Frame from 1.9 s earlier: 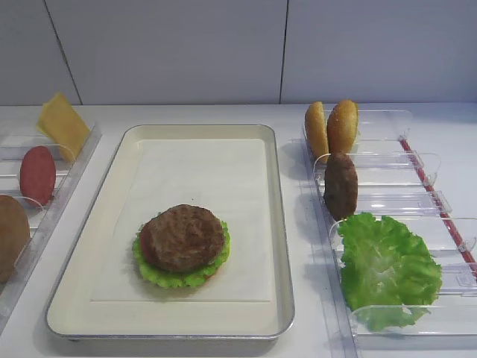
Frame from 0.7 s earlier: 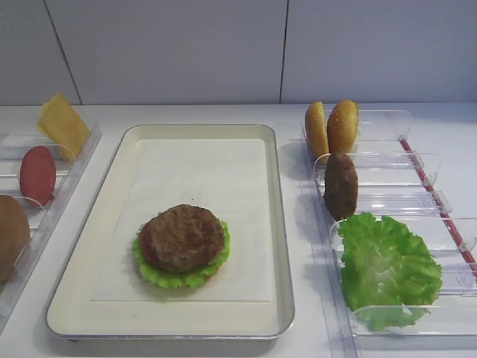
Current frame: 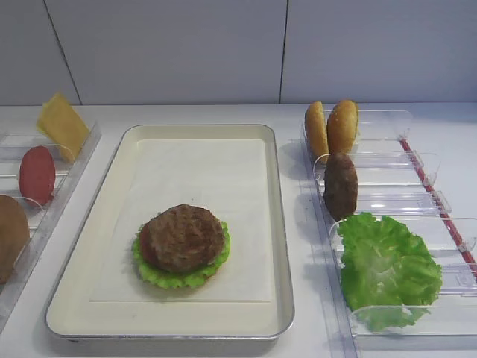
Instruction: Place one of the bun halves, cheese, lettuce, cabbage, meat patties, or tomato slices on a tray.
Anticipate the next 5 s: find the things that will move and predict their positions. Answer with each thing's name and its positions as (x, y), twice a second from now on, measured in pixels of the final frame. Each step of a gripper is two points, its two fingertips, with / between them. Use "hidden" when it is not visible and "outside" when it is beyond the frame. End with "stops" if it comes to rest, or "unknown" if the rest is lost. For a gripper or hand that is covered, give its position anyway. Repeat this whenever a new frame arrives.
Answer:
orange-yellow cheese slice: (64, 127) (64, 127) (64, 127) (64, 127) (64, 127) (64, 127) (64, 127) (65, 126) (53, 109) (37, 87) (70, 123)
robot's left gripper: outside outside outside (31, 72)/(60, 73) (46, 86)/(72, 86) (55, 100)/(79, 100) (61, 100)/(78, 100) (67, 100)/(68, 100) (59, 80)/(60, 80) (32, 35)/(33, 35) (13, 97)/(14, 96)

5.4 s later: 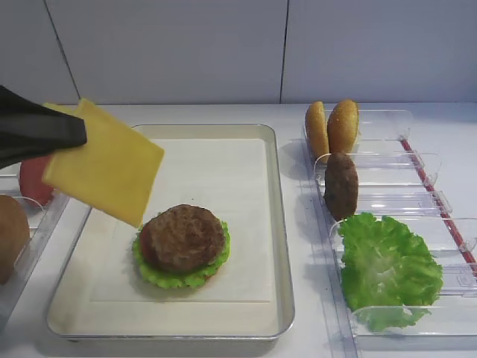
orange-yellow cheese slice: (106, 163) (153, 191) (177, 214) (180, 232) (173, 230) (183, 242) (182, 238) (179, 231) stops
robot's left gripper: (73, 126)/(74, 125) (113, 126)/(113, 125) (161, 211)/(162, 210) (159, 210)/(159, 209) (147, 210)/(148, 210) (158, 221)/(158, 221) (159, 221)/(160, 220) (156, 216)/(157, 215) (133, 218)/(163, 196) (141, 161)/(173, 154) (57, 107)/(98, 118)

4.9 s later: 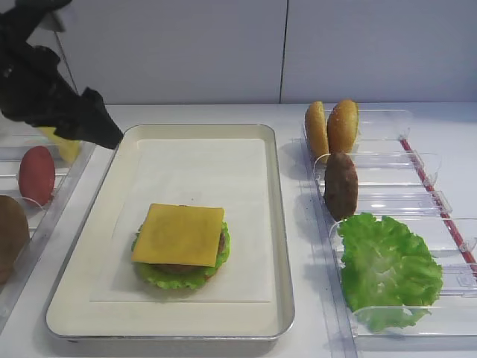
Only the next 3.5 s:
robot's left gripper: (89, 126)/(124, 138) outside/(48, 73) outside outside stops

